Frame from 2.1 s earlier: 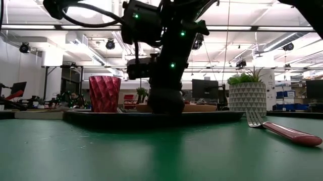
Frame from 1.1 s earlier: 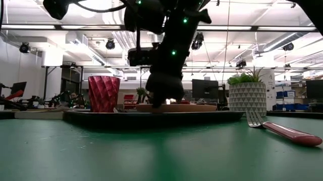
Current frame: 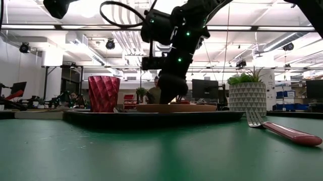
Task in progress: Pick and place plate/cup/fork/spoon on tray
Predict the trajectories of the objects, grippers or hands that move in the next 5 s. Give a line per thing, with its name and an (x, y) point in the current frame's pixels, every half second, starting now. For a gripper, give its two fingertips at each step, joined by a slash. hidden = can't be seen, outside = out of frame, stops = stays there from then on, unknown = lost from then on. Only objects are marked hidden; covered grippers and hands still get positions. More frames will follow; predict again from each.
right gripper: (162, 107)/(164, 106) (159, 105)/(161, 104) (165, 75)/(167, 74) (180, 74)/(183, 74) (203, 73)/(206, 73) (245, 91)/(248, 90) (290, 114)/(293, 112) (270, 112)/(266, 111) (269, 108)/(262, 106) (267, 105)/(258, 101) (267, 101)/(257, 96)

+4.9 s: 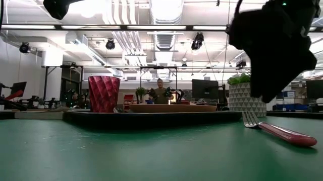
red-handled fork: (280, 131) (283, 116) (287, 101) (273, 78) (215, 73) (205, 96) (209, 108) hidden hidden hidden hidden
right gripper: (266, 102)/(255, 97) (273, 99)/(265, 95) (280, 97)/(275, 93) (265, 83)/(263, 81) (208, 75)/(207, 74) (201, 98)/(200, 96) (207, 109)/(205, 108) (207, 111)/(205, 110) (206, 112)/(204, 110) (212, 112)/(209, 110) (219, 112)/(217, 110)

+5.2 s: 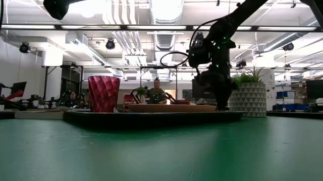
right gripper: (222, 112)/(220, 110) (222, 111)/(220, 109) (225, 111)/(222, 110) (223, 114)/(220, 112) (219, 114)/(217, 113) (219, 114)/(217, 113) (218, 111)/(216, 110) (208, 86)/(206, 85) (192, 47)/(192, 44) (206, 41)/(206, 38) (220, 34)/(220, 31)

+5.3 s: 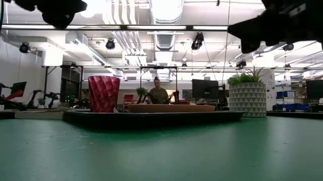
left gripper: (86, 7)/(86, 5) (76, 2)/(75, 0) (83, 24)/(83, 21) (77, 33)/(77, 30) (74, 38)/(73, 36) (75, 42)/(75, 40) (75, 49)/(74, 48) (77, 50)/(77, 48) (77, 35)/(77, 33) (76, 34)/(76, 32) (77, 37)/(77, 35)
right gripper: (228, 31)/(229, 28) (237, 37)/(238, 34) (238, 38)/(238, 34) (238, 39)/(239, 36) (242, 37)/(242, 34) (243, 36)/(244, 32) (243, 34)/(244, 30) (243, 32)/(244, 29) (243, 32)/(244, 29) (241, 28)/(242, 25) (245, 23)/(246, 19)

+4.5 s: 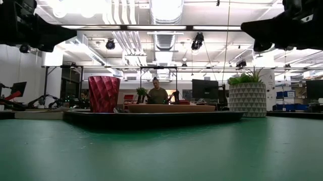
left gripper: (76, 34)/(76, 32) (77, 37)/(77, 35) (77, 39)/(77, 37) stops
right gripper: (241, 28)/(242, 25) (245, 23)/(246, 19) (249, 21)/(250, 18) (256, 20)/(257, 16) (263, 18)/(264, 15) (261, 23)/(262, 20) (259, 26)/(260, 23) stops

